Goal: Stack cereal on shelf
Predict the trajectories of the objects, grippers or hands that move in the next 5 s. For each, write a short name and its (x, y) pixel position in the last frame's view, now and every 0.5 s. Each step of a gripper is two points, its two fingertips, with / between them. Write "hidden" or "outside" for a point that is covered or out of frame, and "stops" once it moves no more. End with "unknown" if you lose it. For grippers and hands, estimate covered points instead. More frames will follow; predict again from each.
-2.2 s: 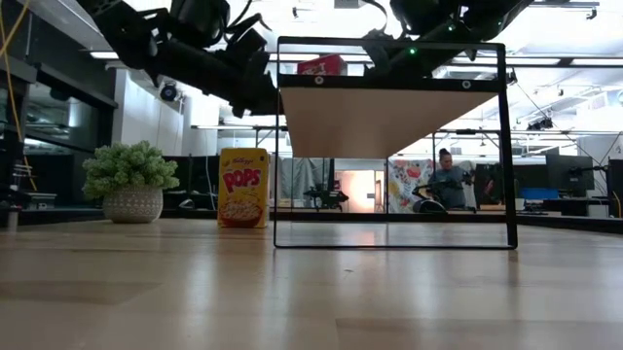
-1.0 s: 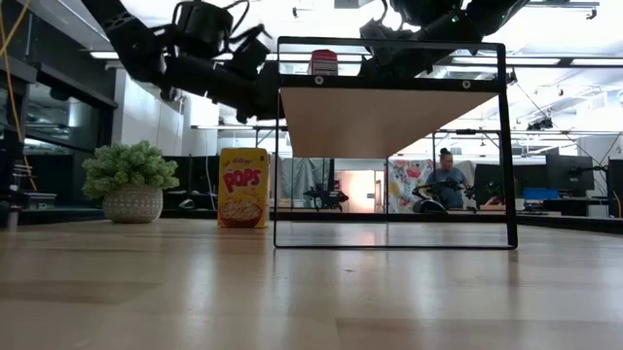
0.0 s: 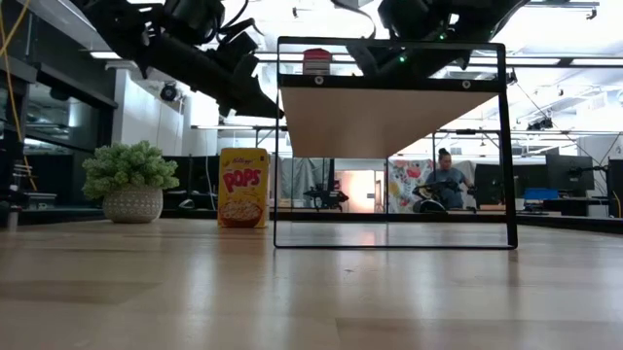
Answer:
yellow Pops cereal box: (243, 188) (243, 188) (243, 188) (243, 188) (243, 188) (243, 188) (243, 188) (243, 188) (243, 188) (243, 188) (233, 155)
robot's left gripper: (283, 115)/(283, 115) (260, 94)/(260, 94) (227, 81)/(227, 80) (241, 111)/(245, 106) (250, 139)/(253, 138) (253, 147)/(252, 142) (246, 159)/(244, 155) (245, 171)/(243, 168) (249, 170)/(248, 168) (246, 169)/(245, 168) (232, 145)/(230, 141)
robot's right gripper: (331, 119)/(331, 119) (346, 122)/(346, 122) (379, 111)/(379, 111) (386, 102)/(386, 102) (385, 99)/(385, 99) (385, 100)/(385, 100) (384, 103)/(384, 103) stops

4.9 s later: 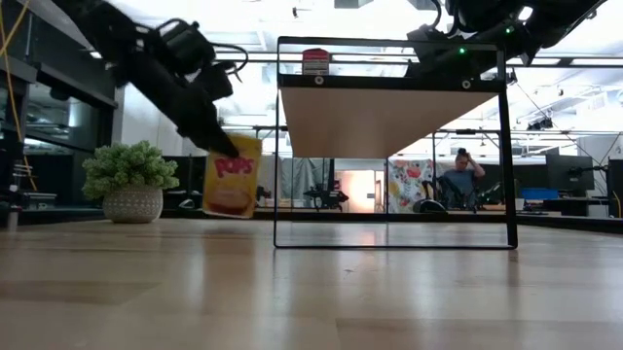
yellow Pops cereal box: (232, 176) (240, 70) (293, 62) (333, 58) (327, 66) (325, 71) stops
robot's left gripper: (238, 158)/(236, 155) (241, 56)/(237, 47) (290, 26)/(290, 18) (329, 52)/(330, 47) (327, 51)/(329, 44) (322, 34)/(326, 25) (299, 24)/(301, 13) (276, 27)/(276, 26) (295, 70)/(295, 70) (305, 93)/(305, 93) (303, 101)/(303, 101)
robot's right gripper: (380, 103)/(380, 103) (380, 104)/(380, 104) (381, 104)/(381, 104) (381, 104)/(381, 104) (380, 104)/(380, 104) (380, 104)/(380, 104) (379, 102)/(379, 102) (368, 91)/(368, 91) (353, 88)/(353, 88) (348, 87)/(348, 87) (348, 84)/(348, 84)

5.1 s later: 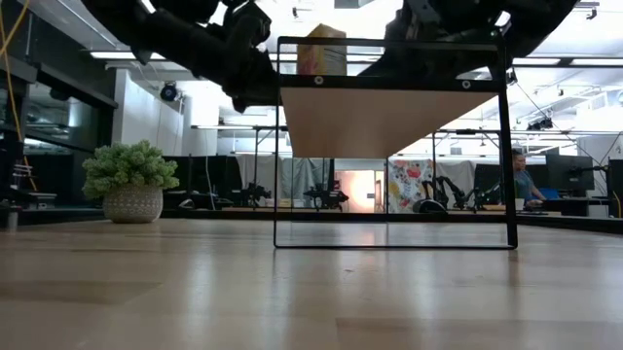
robot's left gripper: (302, 104)/(302, 104) (299, 109)/(299, 109) (300, 108)/(300, 108) (303, 113)/(303, 113) (256, 69)/(256, 69) (226, 39)/(226, 39) (226, 40)/(226, 40) (226, 39)/(226, 39) (226, 43)/(226, 43) (225, 45)/(225, 45) (223, 55)/(223, 55)
robot's right gripper: (349, 82)/(349, 82) (350, 88)/(350, 88) (348, 86)/(348, 86) (349, 83)/(349, 83) (354, 84)/(354, 84) outside outside outside/(526, 21) outside outside outside

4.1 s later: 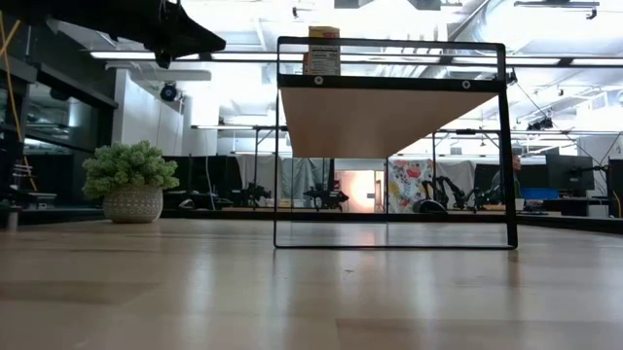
robot's left gripper: (225, 45)/(225, 45) (225, 46)/(225, 46) (223, 55)/(223, 55) (223, 55)/(223, 55) (223, 55)/(223, 55) (223, 53)/(223, 53) (223, 53)/(223, 53) (223, 54)/(223, 54) (223, 54)/(223, 54) (221, 62)/(221, 62) (221, 63)/(221, 63)

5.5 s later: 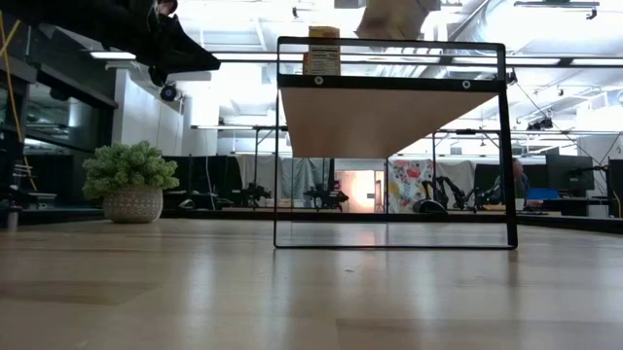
yellow Pops cereal box: (395, 1) (433, 12) (410, 43) (398, 55) (400, 53) (401, 51) (399, 54) (392, 59) (385, 65) (382, 67) (380, 69)
robot's right gripper: outside outside/(464, 6) (412, 27)/(425, 35) (395, 40)/(408, 49) (396, 39)/(410, 48) (397, 35)/(410, 46) (395, 40)/(408, 50) (380, 47)/(393, 56) (377, 48)/(391, 57) (364, 38)/(388, 57) (361, 2)/(382, 23)

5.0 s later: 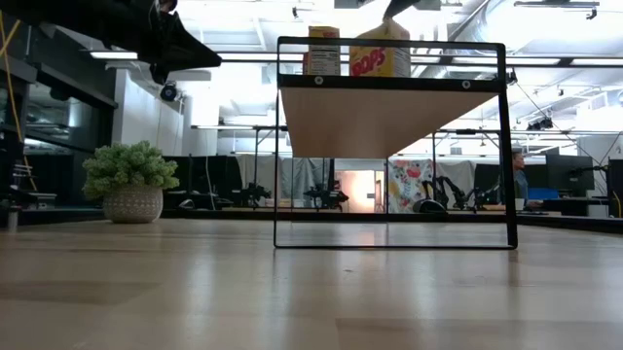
robot's right gripper: (361, 2)/(382, 23) (436, 29)/(443, 31) (423, 84)/(424, 84) (401, 82)/(401, 82) (395, 65)/(395, 65) (393, 63)/(393, 63) (407, 68)/(407, 68) (395, 49)/(395, 49) (377, 68)/(377, 68) (374, 79)/(374, 79) (398, 91)/(398, 91)

